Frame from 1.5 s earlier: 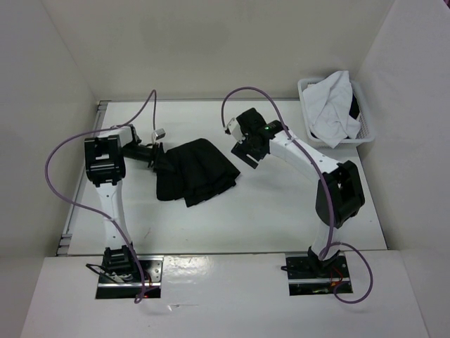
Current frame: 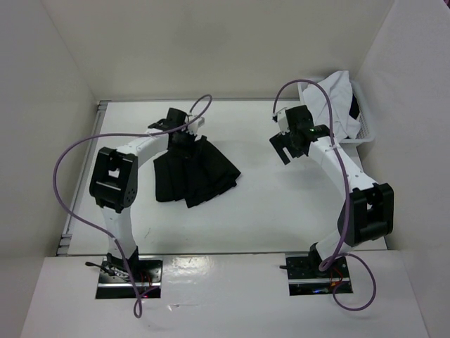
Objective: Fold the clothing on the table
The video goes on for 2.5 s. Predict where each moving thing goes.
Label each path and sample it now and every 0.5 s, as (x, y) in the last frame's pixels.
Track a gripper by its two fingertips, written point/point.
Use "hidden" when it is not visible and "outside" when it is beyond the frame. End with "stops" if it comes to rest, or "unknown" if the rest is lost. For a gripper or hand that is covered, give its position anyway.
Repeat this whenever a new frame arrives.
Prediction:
black pleated skirt: (195, 172) (203, 192) (210, 212) (213, 221) stops
robot's left gripper: (185, 154)/(201, 161) (204, 174)/(219, 186) (214, 199)/(225, 216) (221, 139)/(237, 158) (94, 160)/(120, 159) (92, 173)/(117, 169)
robot's right gripper: (287, 158)/(306, 146) (287, 159)/(306, 147) (285, 162)/(304, 150) (293, 155)/(314, 144) (316, 162)/(340, 160) (320, 160)/(343, 161)

